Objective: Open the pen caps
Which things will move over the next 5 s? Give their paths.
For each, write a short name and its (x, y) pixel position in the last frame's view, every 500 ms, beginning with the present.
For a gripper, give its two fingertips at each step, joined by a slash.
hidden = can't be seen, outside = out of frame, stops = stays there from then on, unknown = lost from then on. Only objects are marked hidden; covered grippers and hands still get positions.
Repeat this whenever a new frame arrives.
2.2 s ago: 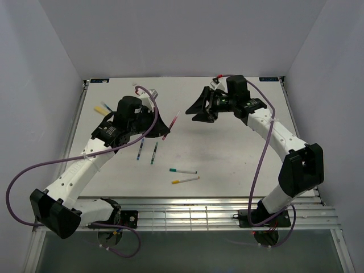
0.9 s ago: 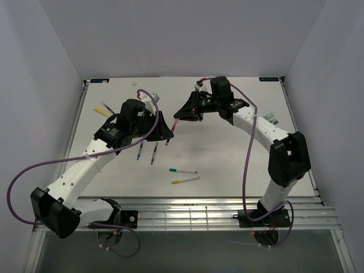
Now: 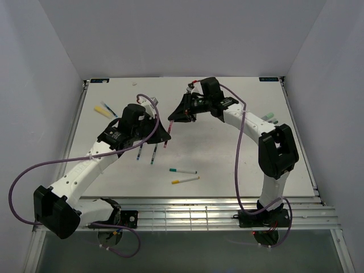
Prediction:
pink pen: (169, 134) (158, 148) (152, 154) (148, 151) (148, 150) (148, 150) stops
clear pen cap: (172, 119) (175, 105) (178, 114) (181, 123) (180, 126) (175, 130) (173, 132) (169, 132) (164, 133) stops
robot's left gripper: (170, 138)/(170, 138) (159, 155)/(160, 155) (152, 156)/(153, 156) (144, 151)/(145, 151) (149, 152)/(150, 152) (148, 154)/(149, 154) (147, 154)/(150, 154) (147, 153)/(151, 153) (144, 154)/(151, 154) (145, 129)/(153, 128) (117, 112)/(124, 108)
robot's right gripper: (169, 118)/(170, 119) (173, 89)/(174, 90) (175, 121)/(176, 121) (179, 125)/(180, 126) (177, 124)/(178, 124) (171, 130)/(172, 130) (170, 133)/(171, 133) (167, 132)/(168, 133) (165, 133)/(169, 135) (169, 133)/(173, 134) (186, 138)/(191, 138)

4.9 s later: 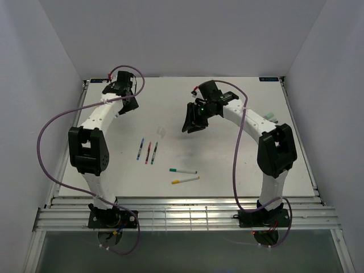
light blue pen: (109, 109) (109, 109) (109, 109) (109, 109) (109, 109) (111, 108) (111, 108) (130, 101) (155, 91) (180, 129) (182, 131)
clear pen cap: hidden hidden hidden hidden hidden hidden hidden hidden (157, 80) (186, 117) (187, 118)
robot's left gripper: (124, 112)/(132, 109) (103, 108)/(109, 103) (106, 109)/(112, 104) (107, 107)/(112, 102) (107, 109)/(112, 104) (107, 110)/(113, 106) (110, 108)/(111, 107) (118, 104)/(118, 104) (157, 90)/(157, 90) (182, 129)/(182, 129) (184, 129)/(184, 129)
robot's right gripper: (183, 131)/(187, 132) (191, 149)/(196, 150) (191, 151)/(196, 152) (191, 151)/(196, 151) (191, 150)/(196, 151) (191, 149)/(196, 150) (191, 148)/(195, 149) (190, 142)/(195, 143) (190, 123)/(196, 125) (189, 118)/(195, 121) (189, 117)/(194, 120)

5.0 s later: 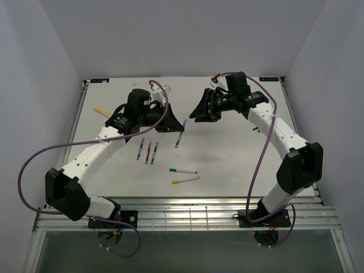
light blue pen: (182, 131) (185, 131) (188, 131) (189, 132) (187, 131) (181, 140) (166, 147) (160, 152) (158, 152) (158, 154) (158, 155)
clear pen cap: (187, 118) (189, 118) (192, 118) (193, 118) (191, 117) (184, 102) (183, 108) (178, 129) (185, 130) stops
robot's left gripper: (184, 129)/(184, 129) (189, 127)/(190, 127) (190, 130)/(190, 130) (191, 129)/(191, 129) (188, 135)/(192, 133) (186, 135)/(186, 135) (169, 154)/(169, 154) (163, 155)/(163, 155) (159, 156)/(159, 156) (157, 156)/(158, 156) (156, 157)/(159, 157)
robot's right gripper: (189, 117)/(194, 120) (190, 117)/(194, 119) (189, 117)/(193, 120) (188, 117)/(189, 118) (187, 117)/(187, 118) (180, 110)/(180, 111) (182, 98)/(183, 99) (175, 131)/(176, 132) (183, 131)/(184, 132) stops

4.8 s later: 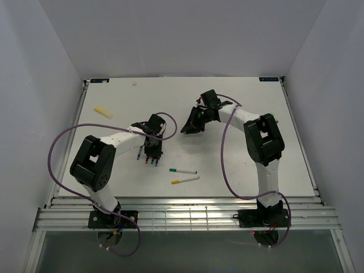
clear pen cap: (184, 132) (181, 133) (169, 136) (165, 137) stops
robot's left gripper: (156, 157)/(159, 157) (155, 152)/(159, 152) (151, 120)/(157, 119) (147, 135)/(153, 133) (150, 141)/(156, 140) (155, 152)/(162, 152) (159, 152)/(166, 152) stops
robot's right gripper: (182, 132)/(183, 133) (179, 133)/(180, 134) (168, 136)/(170, 137) (166, 136)/(170, 138) (190, 105)/(194, 108) (255, 102)/(258, 105) (268, 116)/(270, 118) (270, 124)/(272, 126) stops

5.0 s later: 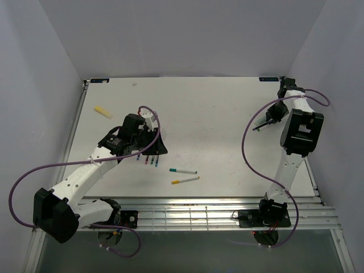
purple pen: (264, 124) (264, 124) (264, 124) (264, 124) (264, 124) (264, 124) (261, 125) (232, 124) (198, 131) (188, 141) (183, 140)
white marker with green cap: (267, 125) (266, 125) (266, 125) (266, 125) (266, 125) (269, 128) (271, 131) stops
clear pen cap: hidden hidden hidden hidden hidden hidden hidden hidden (199, 121) (188, 131) (184, 130)
robot's left gripper: (161, 151)/(167, 151) (161, 151)/(167, 151) (161, 151)/(167, 151) (161, 151)/(168, 151) (161, 152)/(168, 152) (161, 152)/(167, 152) (161, 153)/(167, 153) (167, 150)/(174, 150) (180, 150)/(185, 149) (183, 146)/(188, 144) (183, 145)/(187, 144)
robot's right gripper: (268, 122)/(270, 124) (268, 122)/(270, 124) (268, 123)/(269, 124) (269, 120)/(271, 121) (268, 119)/(270, 121) (266, 124)/(267, 126) (265, 125)/(265, 126) (247, 112)/(248, 113) (192, 131)/(193, 131) (188, 136)/(188, 137) (181, 135)/(182, 135)

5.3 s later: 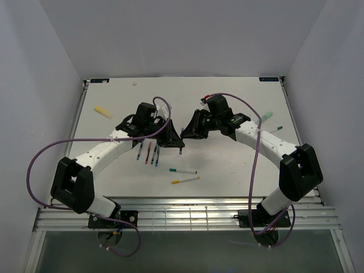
purple pen: (181, 140) (180, 143) (179, 142) (173, 139) (169, 149) (163, 154) (162, 156) stops
clear pen cap: (183, 129) (182, 132) (180, 128) (178, 123) (179, 125) (179, 131) (176, 133) (172, 137) (172, 139) (169, 138) (168, 138)
robot's left gripper: (184, 146)/(184, 145) (182, 148)/(183, 148) (181, 148)/(182, 148) (173, 143)/(174, 143) (170, 156)/(171, 156) (162, 157)/(163, 157) (160, 161)/(161, 161) (161, 160)/(164, 160) (160, 161)/(165, 161) (158, 160)/(165, 160) (145, 132)/(154, 128)
robot's right gripper: (181, 135)/(182, 136) (179, 130)/(182, 132) (177, 129)/(178, 130) (177, 121)/(179, 121) (181, 119)/(183, 120) (176, 133)/(178, 134) (172, 133)/(173, 134) (170, 138)/(172, 138) (169, 140)/(171, 141) (167, 138)/(171, 139) (178, 134)/(185, 135)

